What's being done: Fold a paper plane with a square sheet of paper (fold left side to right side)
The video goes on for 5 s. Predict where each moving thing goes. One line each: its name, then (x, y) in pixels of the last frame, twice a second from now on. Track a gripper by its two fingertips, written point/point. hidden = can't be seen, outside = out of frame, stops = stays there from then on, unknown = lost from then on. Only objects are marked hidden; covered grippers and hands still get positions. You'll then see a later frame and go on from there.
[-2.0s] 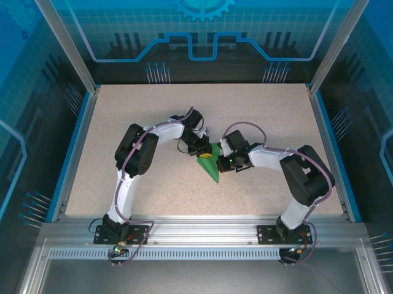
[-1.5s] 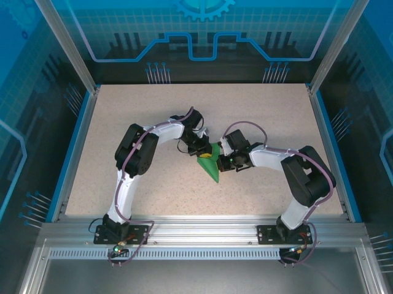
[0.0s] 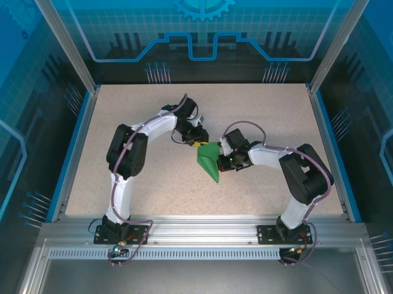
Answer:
robot's left gripper: (202, 145)/(207, 144) (206, 158)/(207, 157) (209, 161)/(210, 161) (207, 163)/(208, 163) (206, 165)/(207, 165) stops
robot's right gripper: (219, 167)/(220, 167) (219, 167)/(219, 166) (219, 167)/(219, 167) (219, 167)/(219, 167) (219, 167)/(219, 167) (219, 166)/(220, 166) (218, 162)/(218, 162) (208, 176)/(209, 176) (209, 174)/(210, 174) (210, 175)/(211, 175) (212, 177)/(213, 177)

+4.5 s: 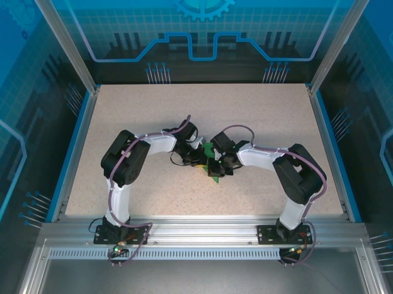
robot's left gripper: (205, 166)/(206, 166) (205, 166)/(206, 166) (206, 166)/(206, 166) (206, 166)/(207, 166) (206, 166)/(207, 166) (206, 166)/(207, 166) (203, 161)/(207, 161) (209, 170)/(210, 170) (210, 173)/(211, 173) (209, 172)/(210, 172) (203, 166)/(203, 166)
robot's right gripper: (210, 175)/(211, 175) (212, 177)/(213, 177) (214, 178)/(214, 178) (216, 181)/(217, 181) (223, 184)/(224, 184) (216, 179)/(217, 179) stops

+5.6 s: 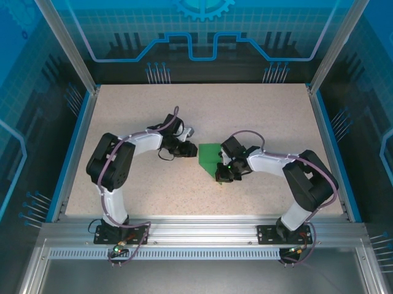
robot's left gripper: (191, 155)/(196, 155) (185, 159)/(194, 155) (189, 163)/(198, 158) (197, 163)/(205, 159) (204, 158)/(209, 156) (206, 156)/(209, 154) (206, 155)/(210, 154) (194, 150)/(203, 145) (198, 162)/(203, 159) (206, 163)/(211, 160) (205, 164)/(212, 160)
robot's right gripper: (217, 180)/(218, 180) (214, 159)/(225, 156) (214, 165)/(219, 164) (219, 164)/(220, 164) (220, 161)/(228, 159) (212, 177)/(220, 173) (215, 176)/(220, 174) (215, 176)/(216, 176) stops

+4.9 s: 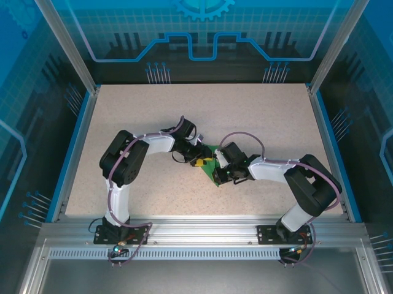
robot's left gripper: (206, 164)/(212, 160) (205, 164)/(211, 160) (205, 164)/(211, 160) (205, 164)/(211, 160) (205, 164)/(211, 160) (205, 164)/(211, 160) (205, 164)/(211, 160) (205, 164)/(211, 160) (205, 160)/(209, 158) (214, 159)/(215, 159) (213, 161)/(213, 161)
robot's right gripper: (214, 178)/(216, 177) (212, 174)/(217, 173) (216, 163)/(221, 164) (213, 165)/(215, 166) (217, 166)/(218, 167) stops

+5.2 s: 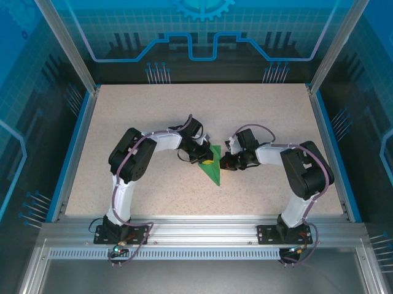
robot's right gripper: (220, 167)/(220, 167) (220, 164)/(224, 164) (212, 170)/(215, 170) (213, 178)/(216, 178) (214, 179)/(217, 179) (213, 180)/(217, 180) (216, 184)/(218, 184) (220, 191)/(223, 191) (213, 175)/(216, 176) (216, 178)/(217, 178) (217, 176)/(217, 176)

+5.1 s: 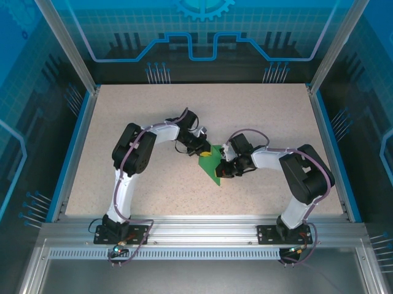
green paper sheet: (211, 161) (211, 161) (211, 161) (212, 162) (212, 162) (212, 162) (213, 162) (214, 162) (216, 145) (216, 138) (216, 134)
robot's left gripper: (210, 154)/(210, 154) (204, 141)/(205, 141) (196, 137)/(200, 135) (193, 149)/(200, 144) (207, 157)/(213, 153) (207, 158)/(214, 154) (209, 156)/(217, 152) (215, 154)/(217, 153) (214, 134)/(215, 134) (213, 120)/(213, 120) (218, 124)/(218, 123)
robot's right gripper: (217, 176)/(217, 176) (217, 176)/(217, 177) (215, 176)/(217, 177) (217, 157)/(227, 157) (219, 161)/(229, 161) (216, 159)/(220, 160) (219, 158)/(222, 158) (221, 159)/(226, 160) (229, 152)/(240, 155) (218, 153)/(224, 157) (215, 136)/(218, 140)

